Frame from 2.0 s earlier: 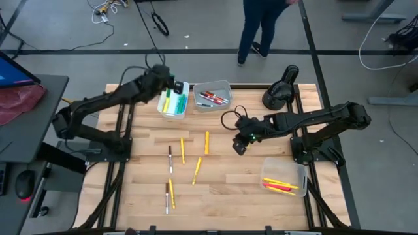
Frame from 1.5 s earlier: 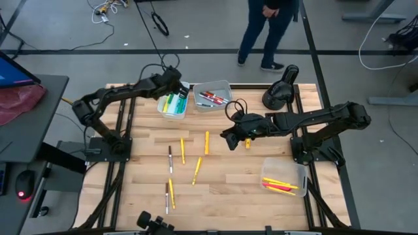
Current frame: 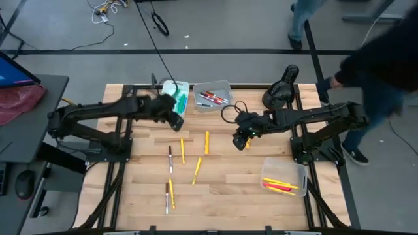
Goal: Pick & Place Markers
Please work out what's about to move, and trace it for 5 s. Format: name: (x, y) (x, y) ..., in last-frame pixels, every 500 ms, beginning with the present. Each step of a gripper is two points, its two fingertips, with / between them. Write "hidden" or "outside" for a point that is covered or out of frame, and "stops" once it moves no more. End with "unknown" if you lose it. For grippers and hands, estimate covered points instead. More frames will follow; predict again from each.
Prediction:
thin yellow pen: (182, 151) (182, 151) (182, 151) (182, 151) (182, 150) (182, 147) (193, 133) (205, 117) (204, 114) (213, 122) (254, 159)
robot's left gripper: (176, 113)/(181, 117) (185, 142)/(187, 143) (174, 147)/(176, 148) (178, 148)/(184, 150) (181, 145)/(185, 147) (182, 143)/(184, 143) (197, 132)/(198, 132) (206, 107)/(206, 108) (206, 109)/(206, 110) (207, 109)/(206, 111) (208, 115)/(209, 120)
robot's right gripper: (232, 135)/(236, 130) (238, 137)/(245, 131) (216, 144)/(223, 140) (212, 142)/(217, 139) (215, 148)/(218, 143) (226, 145)/(229, 138) (224, 138)/(227, 132) (208, 128)/(211, 121) (200, 121)/(202, 117) (204, 123)/(204, 122) (270, 171)/(270, 171)

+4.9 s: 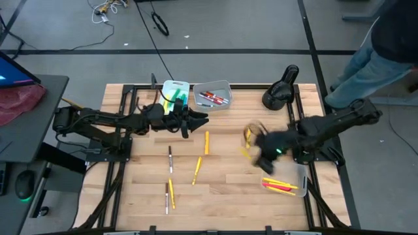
thin yellow pen: (250, 157) (269, 168) (282, 174) stops
brown-capped white marker: (170, 159) (170, 159) (170, 159) (170, 159) (170, 159) hidden (170, 159) (174, 155) (177, 151) (185, 144) (202, 133)
robot's left gripper: (208, 115)/(209, 119) (208, 115)/(209, 120) (209, 117)/(209, 121) (209, 135)/(207, 140) (199, 139)/(201, 144) (165, 157)/(168, 158) (162, 158)/(171, 157) (167, 153)/(173, 154) (170, 152)/(171, 152) (193, 133)/(194, 133) (221, 113)/(222, 114)
robot's right gripper: (251, 164)/(251, 163) (294, 177)/(295, 177) (287, 182)/(288, 178) (271, 176)/(274, 171) (249, 150)/(252, 147) (238, 146)/(241, 139) (239, 146)/(242, 137) (241, 147)/(244, 137) (243, 146)/(245, 136) (239, 143)/(241, 134) (228, 133)/(228, 127)

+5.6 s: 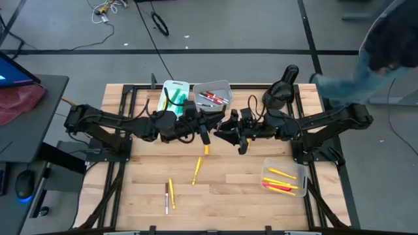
brown-capped white marker: (221, 119) (222, 121) (221, 107) (212, 101) (208, 99) stops
robot's left gripper: (223, 111)/(224, 112) (221, 114)/(223, 117) (179, 115)/(185, 120) (168, 120)/(172, 123) (167, 113)/(170, 117) (168, 116)/(171, 120) (168, 115)/(171, 119) (173, 127)/(174, 128) (183, 159)/(183, 159) (163, 191)/(166, 191) (161, 202)/(170, 203)
robot's right gripper: (214, 134)/(213, 128) (216, 131)/(216, 129) (221, 111)/(221, 110) (204, 101)/(205, 100) (208, 106)/(209, 104) (209, 103)/(210, 102) (207, 99)/(212, 95) (220, 105)/(223, 99) (242, 139)/(243, 134) (242, 151)/(242, 147) (242, 150)/(242, 148)

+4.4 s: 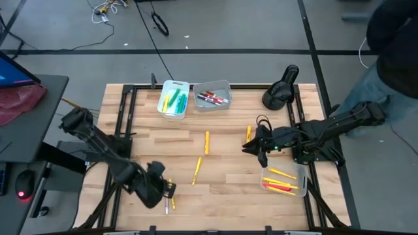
brown-capped white marker: (167, 198) (167, 198) (167, 198) (171, 185) (182, 154) (198, 117) (211, 98) stops
robot's left gripper: (168, 187)/(169, 187) (159, 201)/(168, 202) (164, 201)/(170, 201) (162, 200)/(163, 200) (154, 184)/(155, 184) (198, 121)/(199, 121) (213, 94)/(213, 95) (208, 99)/(208, 101) (204, 96)/(205, 103) (187, 119)/(191, 124) (168, 171)/(174, 174)
robot's right gripper: (242, 150)/(243, 147) (242, 150)/(242, 148) (242, 150)/(242, 147) (242, 150)/(242, 147) (241, 149)/(242, 147) (241, 143)/(241, 141) (239, 125)/(240, 124) (239, 117)/(240, 117) (239, 117)/(240, 116) (238, 128)/(239, 126) (239, 138)/(241, 134)

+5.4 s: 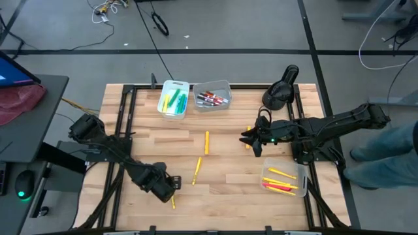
thin yellow pen: (172, 193) (172, 191) (189, 168) (219, 127) (221, 112) (225, 113) (249, 137) (277, 165) (284, 175) (280, 174) (280, 174)
robot's left gripper: (165, 186)/(172, 186) (169, 180)/(172, 180) (187, 162)/(188, 162) (225, 108)/(226, 109) (224, 95)/(225, 95) (222, 88)/(223, 90) (219, 82)/(221, 86) (218, 86)/(220, 90) (204, 92)/(207, 95) (185, 92)/(188, 96) (189, 93)/(191, 98)
robot's right gripper: (239, 139)/(241, 135) (240, 144)/(241, 140) (237, 142)/(238, 137) (230, 133)/(229, 128) (216, 112)/(217, 107) (218, 109)/(219, 108) (258, 160)/(259, 159) (288, 176)/(289, 175) (282, 180)/(283, 177) (267, 178)/(271, 173) (237, 137)/(245, 133)

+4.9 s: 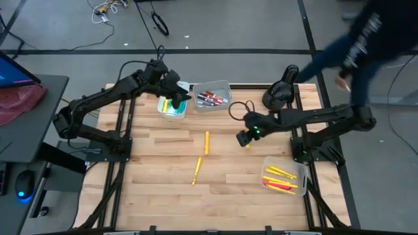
thick yellow highlighter: (248, 137) (248, 137) (255, 140) (260, 148) (258, 153) (257, 153) (246, 141) (222, 112) (217, 100) (217, 95) (217, 95)
robot's left gripper: (188, 93)/(191, 98) (189, 94)/(192, 99) (189, 94)/(192, 99) (189, 94)/(192, 99) (189, 94)/(192, 99) (189, 94)/(192, 99) (188, 92)/(191, 97) (193, 89)/(193, 95) (208, 88)/(206, 98) (217, 92)/(216, 103) (218, 93)/(217, 100)
robot's right gripper: (238, 139)/(244, 136) (239, 134)/(249, 133) (242, 136)/(248, 135) (241, 136)/(248, 136) (249, 153)/(255, 144) (253, 158)/(255, 150) (241, 144)/(242, 143) (215, 106)/(216, 104) (218, 88)/(219, 87) stops

